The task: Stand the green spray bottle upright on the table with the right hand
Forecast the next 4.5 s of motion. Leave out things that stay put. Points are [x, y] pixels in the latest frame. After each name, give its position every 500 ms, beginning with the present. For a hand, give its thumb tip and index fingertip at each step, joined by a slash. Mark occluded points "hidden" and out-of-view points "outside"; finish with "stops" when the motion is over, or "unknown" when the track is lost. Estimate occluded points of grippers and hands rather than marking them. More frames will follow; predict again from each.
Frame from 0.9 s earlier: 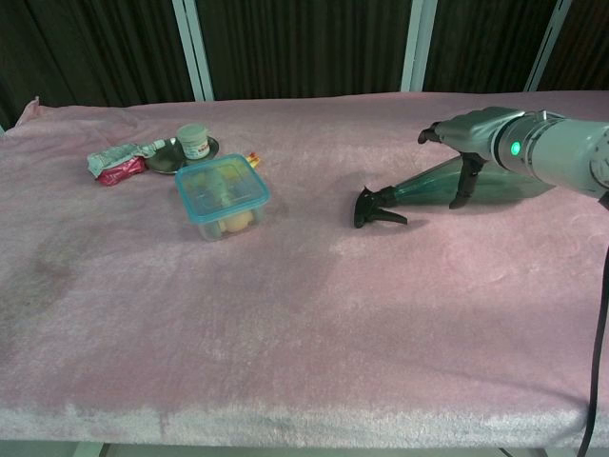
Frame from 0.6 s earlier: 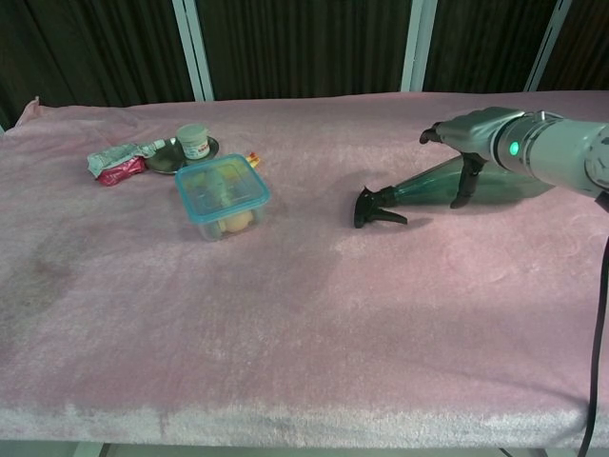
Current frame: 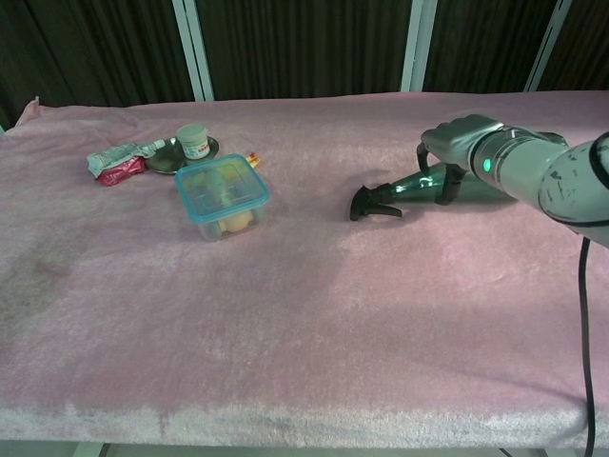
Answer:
green spray bottle: [471, 178] [458, 162] [466, 126] [469, 106] [452, 124] [447, 129] [453, 130] [457, 133] stops
right robot hand: [440, 201]/[424, 171] [421, 173]/[418, 141] [439, 116]/[449, 82] [457, 72]/[477, 44] [451, 88]/[471, 71] [445, 97]/[466, 74] [445, 126]/[478, 71] [472, 122]/[503, 40] outside outside

